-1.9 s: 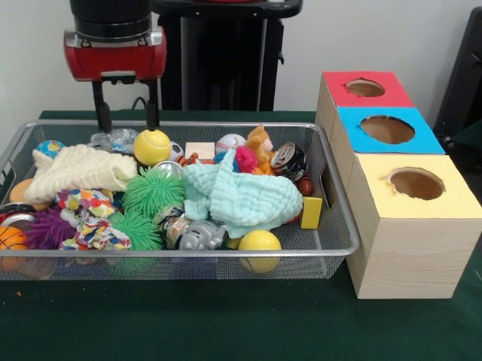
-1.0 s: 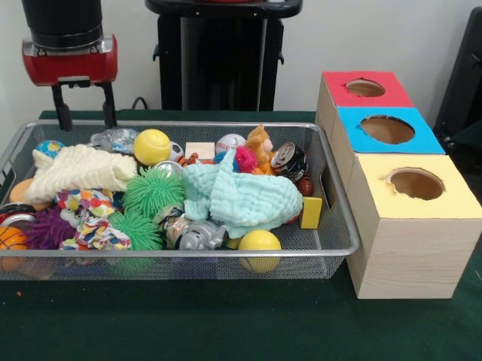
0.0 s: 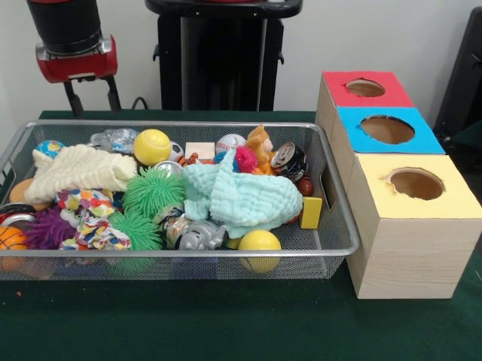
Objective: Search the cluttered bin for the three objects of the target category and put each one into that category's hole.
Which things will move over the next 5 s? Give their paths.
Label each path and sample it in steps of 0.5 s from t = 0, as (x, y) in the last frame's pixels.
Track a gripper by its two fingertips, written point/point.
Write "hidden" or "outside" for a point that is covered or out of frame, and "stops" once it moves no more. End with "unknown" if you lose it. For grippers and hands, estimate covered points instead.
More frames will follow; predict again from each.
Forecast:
gripper: (109, 114)/(81, 118) (132, 114)/(107, 120) (151, 125)/(128, 132) (160, 123)/(138, 131) (158, 124)/(137, 131) (158, 124)/(137, 132) (158, 124)/(136, 132) (160, 123)/(138, 131) (158, 120)/(136, 128) (148, 126)/(124, 134) (133, 136)/(108, 144)

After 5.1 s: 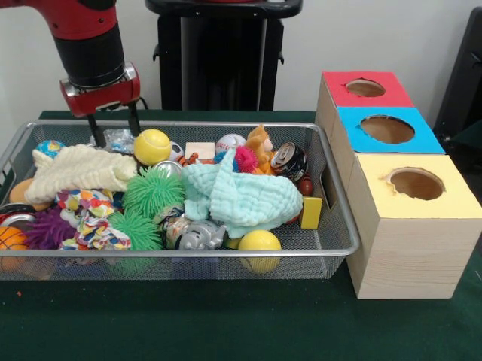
gripper: (129, 140)/(104, 149) (127, 155)/(103, 167) (132, 167)/(109, 180) (130, 161)/(108, 175) (127, 148)/(105, 162) (118, 151)/(95, 165) (113, 160)/(90, 174) (111, 160)/(88, 173) (103, 154)/(79, 167) (109, 138)/(86, 151) (141, 126)/(121, 140)

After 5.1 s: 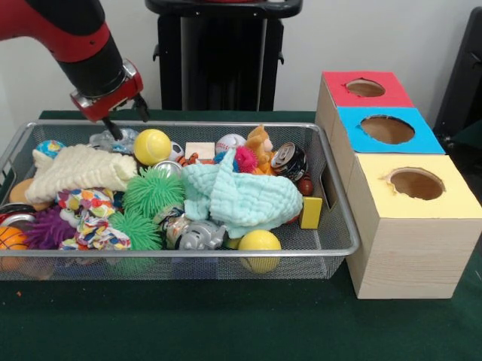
gripper: (144, 125)/(124, 140) (157, 129)/(140, 144) (157, 128)/(140, 144) (157, 128)/(139, 143) (161, 127)/(143, 142) (161, 131)/(143, 147) (145, 136)/(125, 152) (130, 140)/(109, 155) (117, 150)/(96, 168) (122, 162)/(103, 181) (124, 162)/(105, 182)

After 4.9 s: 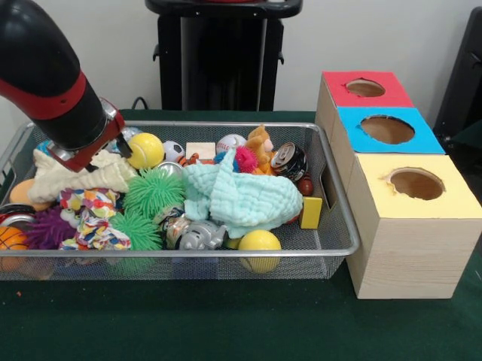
yellow tennis ball: (145, 151) (145, 151) (145, 151) (145, 151) (145, 151) (145, 151) (146, 151) (146, 151) (147, 151) (152, 151) (158, 152)
crushed clear plastic bottle: (118, 141) (118, 141) (118, 141) (118, 141) (118, 141) (118, 142) (119, 142) (119, 142) (120, 143) (124, 143) (133, 143)
small soccer ball: (172, 153) (172, 153) (172, 153) (172, 153) (172, 153) (172, 153) (172, 153) (172, 153) (173, 153) (177, 153) (183, 153)
plain wooden block: (200, 153) (200, 153) (200, 153) (200, 153) (200, 153) (200, 153) (200, 153) (200, 153) (202, 153) (205, 153) (211, 153)
white baseball: (231, 149) (231, 149) (231, 149) (231, 149) (231, 149) (231, 149) (231, 149) (231, 149) (233, 150) (237, 153) (242, 156)
gripper: (125, 163)/(107, 182) (116, 158)/(97, 177) (104, 149)/(84, 168) (102, 138)/(82, 157) (100, 123)/(82, 141) (104, 128)/(87, 146) (113, 136)/(96, 153) (112, 136)/(96, 153) (114, 136)/(97, 153) (119, 137)/(103, 154) (128, 138)/(112, 155)

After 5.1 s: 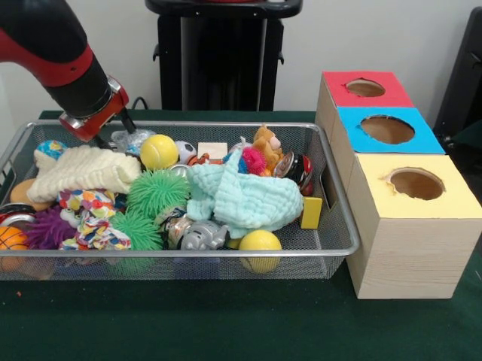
yellow tennis ball: (159, 153) (157, 156) (152, 163) (160, 162) (160, 162) (154, 165) stops
crushed clear plastic bottle: (135, 143) (152, 143) (172, 148) (185, 151) (191, 151) stops
crushed silver can: (179, 177) (183, 178) (186, 178) (191, 181) (192, 182) (187, 180) stops
orange striped tiger toy: (205, 162) (209, 162) (213, 162) stops
gripper: (131, 138)/(115, 156) (147, 140)/(132, 158) (164, 145)/(149, 163) (170, 155)/(170, 155) (176, 153)/(176, 153) (186, 134)/(186, 134) (202, 113)/(202, 113) (213, 119)/(213, 119) (212, 120)/(212, 120) (207, 111)/(192, 129) (182, 111)/(165, 129)

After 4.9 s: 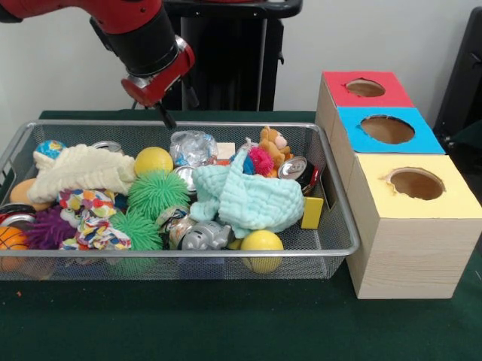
gripper: (191, 110)/(175, 128) (164, 118)/(145, 135) (143, 138)/(123, 154) (141, 145)/(122, 160) (145, 130)/(126, 145) (157, 107)/(139, 122) (176, 109)/(158, 123) (187, 119)/(170, 133) (188, 115)/(171, 130) (189, 98)/(171, 113) (192, 90)/(174, 105)

